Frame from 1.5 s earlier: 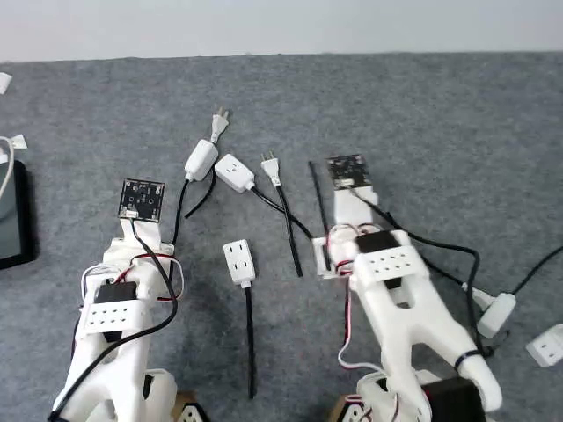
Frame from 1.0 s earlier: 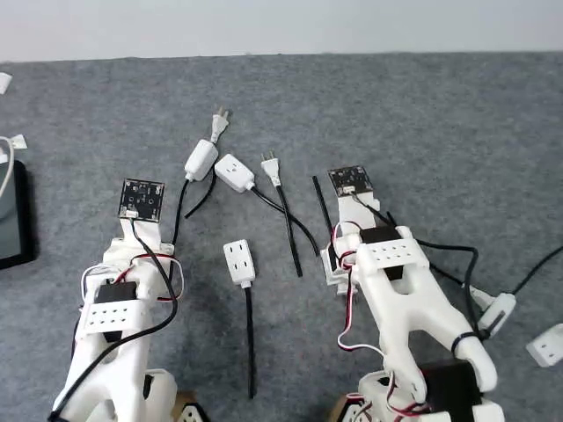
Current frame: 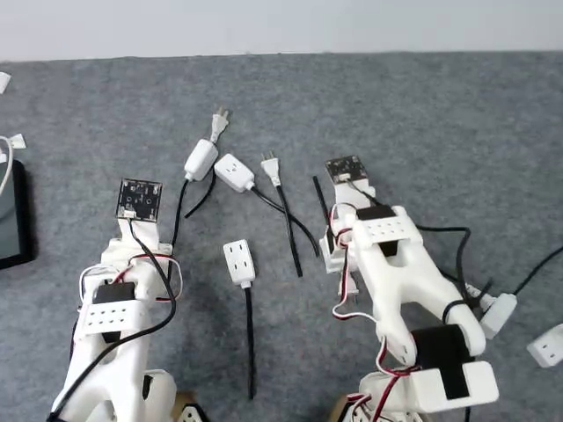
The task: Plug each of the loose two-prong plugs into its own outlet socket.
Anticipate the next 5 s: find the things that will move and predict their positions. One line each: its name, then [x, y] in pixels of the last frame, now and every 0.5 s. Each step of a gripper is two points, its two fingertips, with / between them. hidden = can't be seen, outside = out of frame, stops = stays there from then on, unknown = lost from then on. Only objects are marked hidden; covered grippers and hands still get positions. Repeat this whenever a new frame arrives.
white two-prong plug with black cord: [333, 244] [333, 245] [332, 246] [331, 246] [329, 246] [329, 246] [322, 241] [290, 219] [223, 217] stops
right gripper: [335, 276]/[355, 272] [334, 278]/[354, 273] [334, 280]/[353, 275] [333, 282]/[352, 276] [333, 282]/[350, 277] [334, 282]/[347, 278] [331, 277]/[344, 272] [304, 256]/[316, 251] [248, 258]/[259, 250] [246, 258]/[257, 250] [243, 258]/[254, 250]

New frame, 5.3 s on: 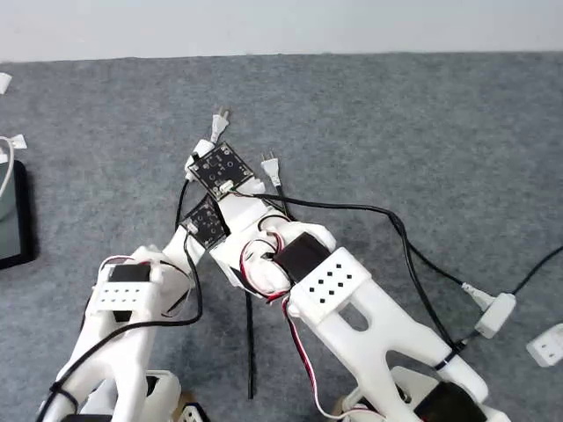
white two-prong plug with black cord: [228, 221] [229, 215] [230, 216] [228, 220] [227, 224] [229, 232] [224, 246] [220, 239] [204, 244] [305, 215] [441, 214]
white outlet socket with black cord: [245, 292] [245, 292] [245, 292] [245, 292] [245, 294] [249, 302] [252, 309] [256, 308] [255, 310] [334, 299] [434, 280]
left gripper: [162, 278]/[172, 288] [145, 266]/[159, 269] [145, 266]/[159, 269] [145, 266]/[159, 269] [145, 266]/[159, 269] [145, 266]/[159, 269] [145, 266]/[159, 269] [141, 267]/[155, 270] [136, 268]/[151, 271] stops
right gripper: [243, 258]/[253, 250] [240, 252]/[252, 245] [241, 253]/[252, 246] [241, 257]/[251, 250] [241, 261]/[251, 253] [244, 267]/[254, 259] [244, 279]/[253, 270] [244, 271]/[252, 261] [233, 272]/[242, 262] [325, 251]/[338, 246] [441, 248]/[455, 249]

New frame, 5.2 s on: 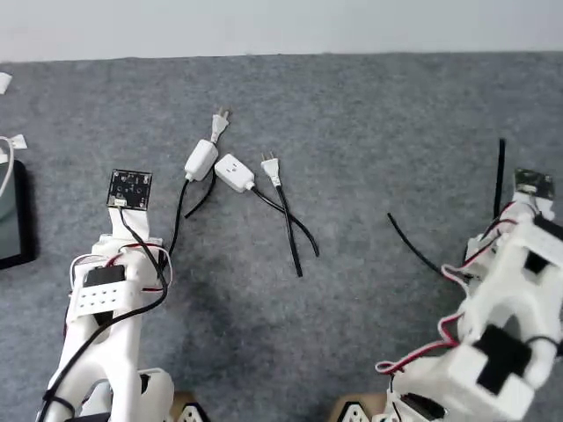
white two-prong plug with black cord: [495, 214] [465, 214] [460, 213] stops
white outlet socket with black cord: [473, 273] [442, 265] [430, 259] stops
white outlet socket with black cord: [256, 191] [256, 191] [256, 191] [256, 191] [256, 191] [256, 199] [245, 222] [250, 229] [255, 235] stops
left gripper: [135, 268]/[150, 270] [133, 268]/[148, 268] [124, 267]/[139, 266] [118, 266]/[133, 264] stops
right gripper: [488, 246]/[501, 251] [443, 199]/[464, 203] [330, 177]/[353, 173] [250, 186]/[270, 174] [223, 194]/[240, 178] [228, 200]/[244, 184] [215, 223]/[227, 204] [229, 216]/[242, 197] [244, 210]/[257, 192] [225, 236]/[238, 217] [225, 238]/[235, 219]

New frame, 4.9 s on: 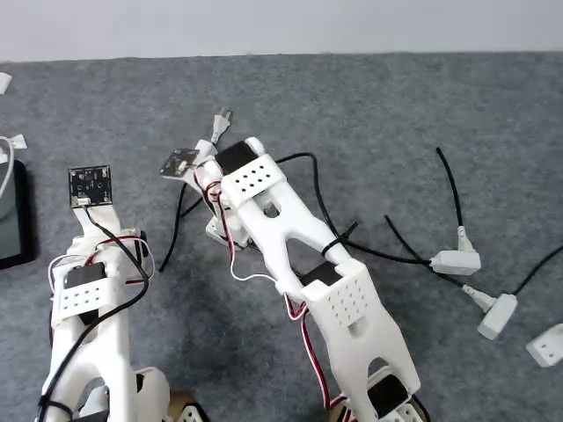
white outlet socket with black cord: [255, 235] [248, 236] [242, 241] [238, 251] [238, 256] [240, 253] [245, 250] [252, 247] [249, 249] [245, 257] [244, 262]
right gripper: [226, 237]/[238, 218] [220, 239]/[228, 220] [216, 239]/[226, 222] [216, 244]/[231, 229] [227, 236]/[247, 235] [227, 232]/[248, 228] [230, 228]/[250, 221] [233, 224]/[253, 215] [238, 226]/[258, 222] [235, 233]/[257, 229] [237, 236]/[260, 231]

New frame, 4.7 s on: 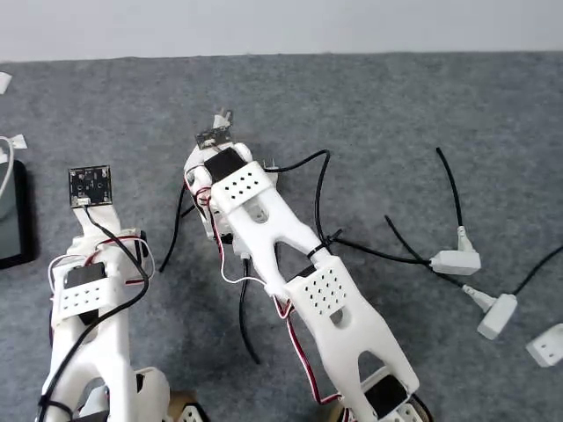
white two-prong plug with black cord: [274, 215] [274, 215] [274, 215] [275, 215] [276, 215] [289, 227] [320, 258] [336, 282] [330, 287] stops
right gripper: [231, 237]/[254, 232] [241, 236]/[264, 231] [251, 234]/[273, 229] [262, 242]/[283, 238] [273, 259]/[287, 255] [286, 257]/[295, 255] [314, 241]/[323, 238] [322, 228]/[331, 225] [305, 220]/[320, 216] [309, 241]/[330, 235] [325, 288]/[345, 281]

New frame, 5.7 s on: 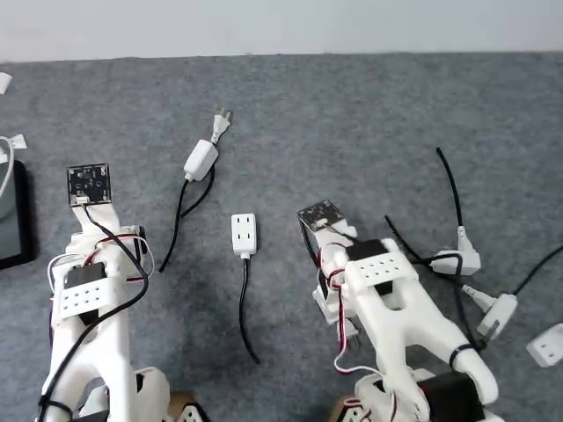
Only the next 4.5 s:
white two-prong plug with black cord: [328, 285] [329, 272] [329, 260] [325, 250] [302, 250] [279, 250] [269, 244] [267, 235] [270, 213] [263, 202]
left gripper: [115, 265]/[130, 263] [135, 267]/[150, 266] [155, 268]/[170, 269] [173, 270]/[187, 272] [178, 272]/[191, 277] [183, 274]/[195, 283] [187, 276]/[197, 286] [188, 279]/[199, 289] [173, 273]/[185, 280] [147, 258]/[161, 262]
right gripper: [333, 316]/[352, 307] [336, 305]/[352, 297] [338, 295]/[352, 288] [335, 287]/[348, 281] [314, 288]/[326, 281] [293, 289]/[304, 281] [279, 283]/[290, 276] [268, 273]/[281, 267] [265, 251]/[278, 247] [258, 240]/[271, 236]

